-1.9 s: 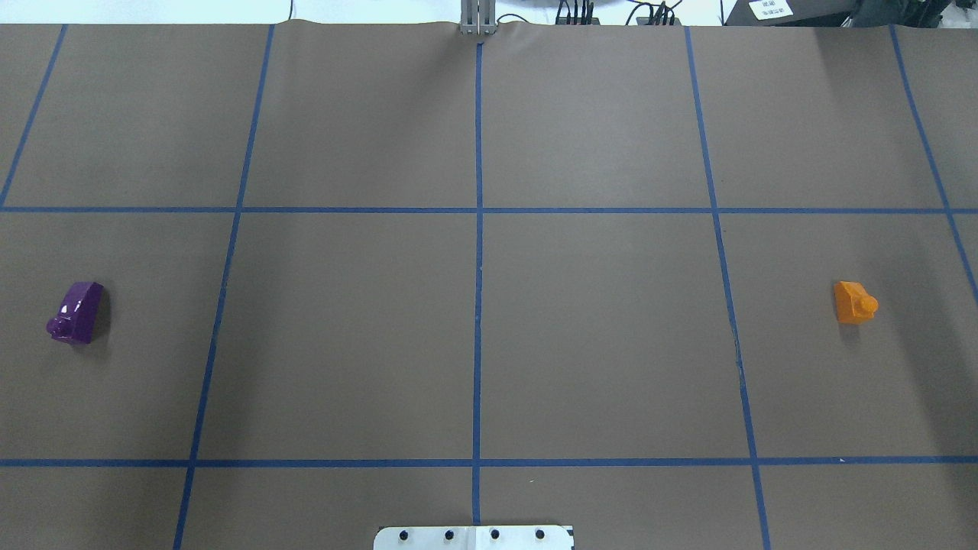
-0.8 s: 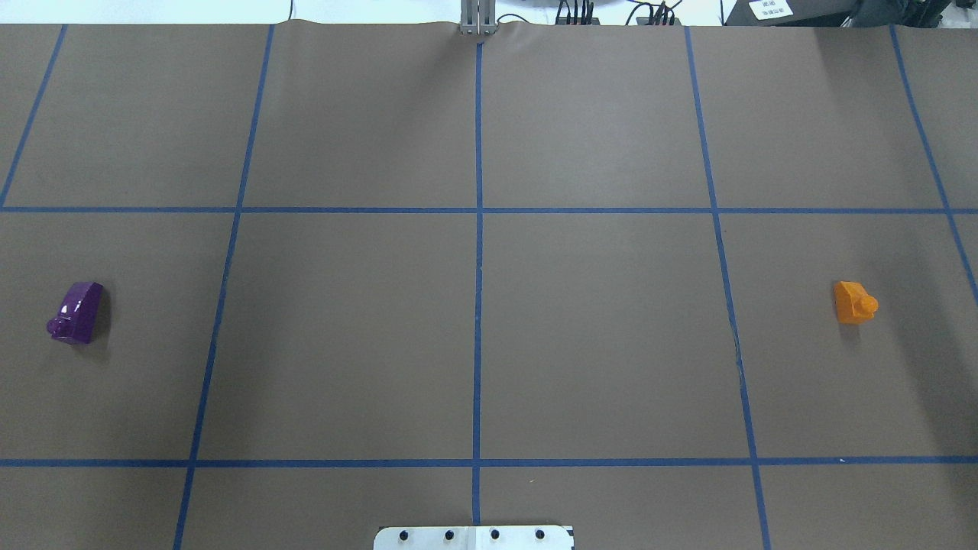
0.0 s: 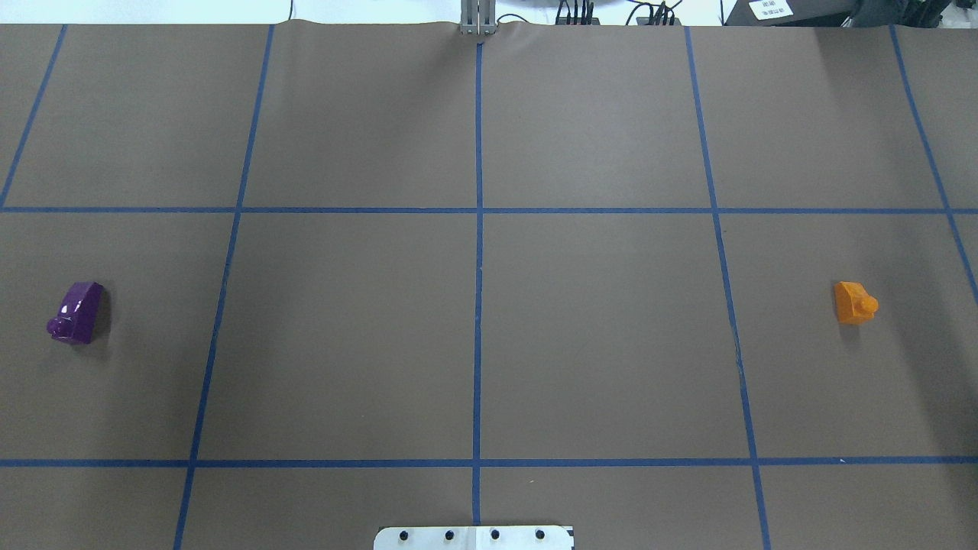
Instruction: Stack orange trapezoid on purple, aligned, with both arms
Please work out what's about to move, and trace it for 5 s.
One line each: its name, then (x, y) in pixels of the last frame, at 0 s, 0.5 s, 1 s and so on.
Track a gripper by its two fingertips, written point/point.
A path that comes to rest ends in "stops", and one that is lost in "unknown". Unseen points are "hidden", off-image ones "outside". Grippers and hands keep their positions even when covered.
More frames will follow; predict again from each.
purple trapezoid block: (76, 313) (76, 313) (76, 313) (76, 313) (80, 313) (105, 306) (175, 281) (299, 286) (403, 300) (455, 306) (478, 310)
robot's left gripper: outside outside/(27, 258) (25, 289)/(81, 295) (41, 307)/(94, 312) (64, 320)/(96, 324) (75, 322)/(96, 325) (131, 294)/(152, 296) (298, 292)/(321, 293) (425, 320)/(448, 321) (472, 320)/(494, 321) (470, 321)/(491, 322)

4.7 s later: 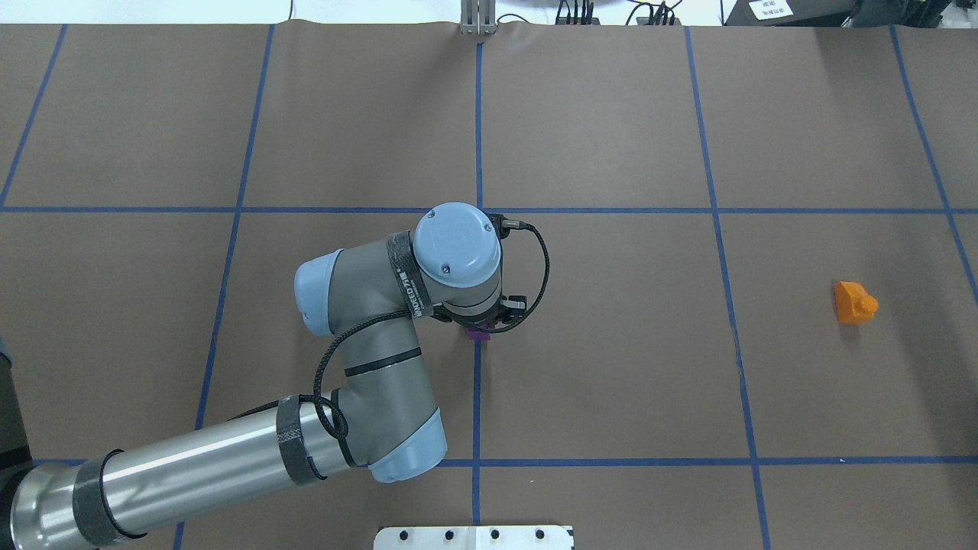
robot's left gripper: (472, 320)/(494, 321) (469, 321)/(490, 322) (468, 323)/(490, 324) (468, 323)/(490, 324) (454, 318)/(501, 320) (399, 287)/(459, 298) (207, 235)/(268, 264) (10, 188)/(70, 221) outside stops
robot's right gripper: outside outside outside outside outside outside outside outside (919, 275)/(975, 267) (862, 293)/(915, 288) (839, 300)/(890, 295)

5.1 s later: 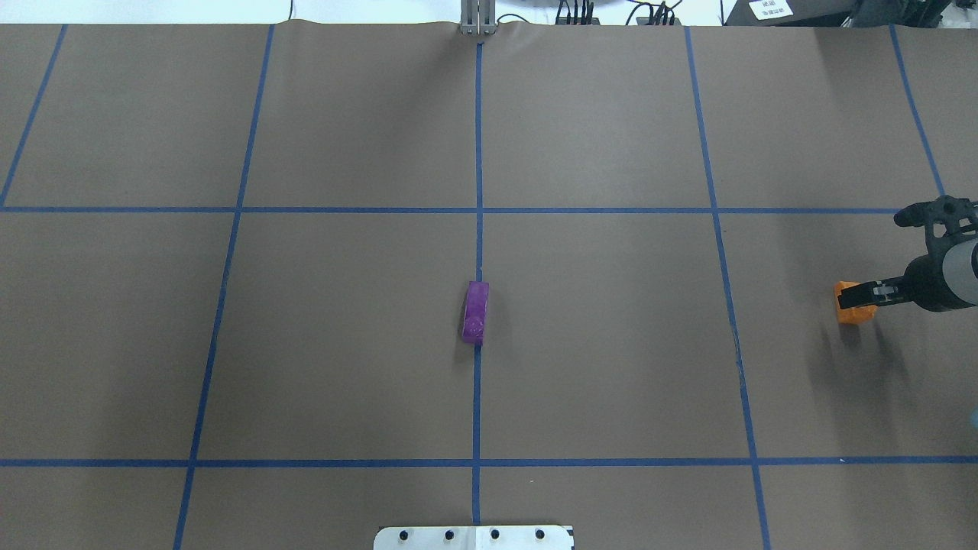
orange trapezoid block: (854, 302) (854, 302) (853, 302) (828, 290) (771, 279) (663, 269) (568, 273) (489, 292) (472, 309) stops
robot's right gripper: (837, 304)/(887, 298) (837, 311)/(876, 307) (836, 313)/(869, 308) (829, 307)/(848, 304) (775, 276)/(794, 274) (653, 258)/(675, 259) (527, 276)/(550, 280) (461, 298)/(483, 303) (457, 316)/(480, 321) stops

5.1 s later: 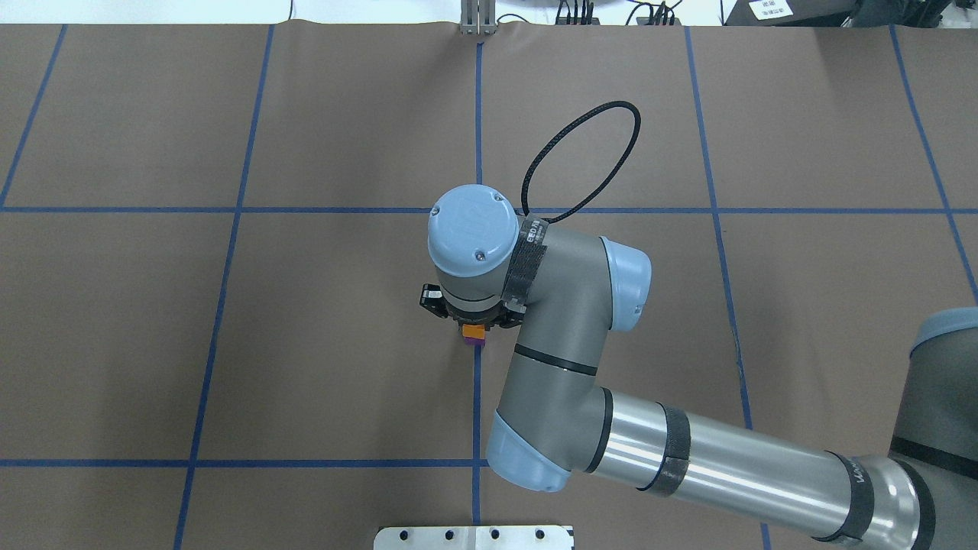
robot's right gripper: (461, 322)/(483, 326) (462, 326)/(484, 329) (462, 328)/(484, 330) (461, 328)/(484, 330) (445, 324)/(498, 328) (474, 270)/(537, 277) (630, 185)/(695, 182) (848, 170)/(908, 152) outside outside outside

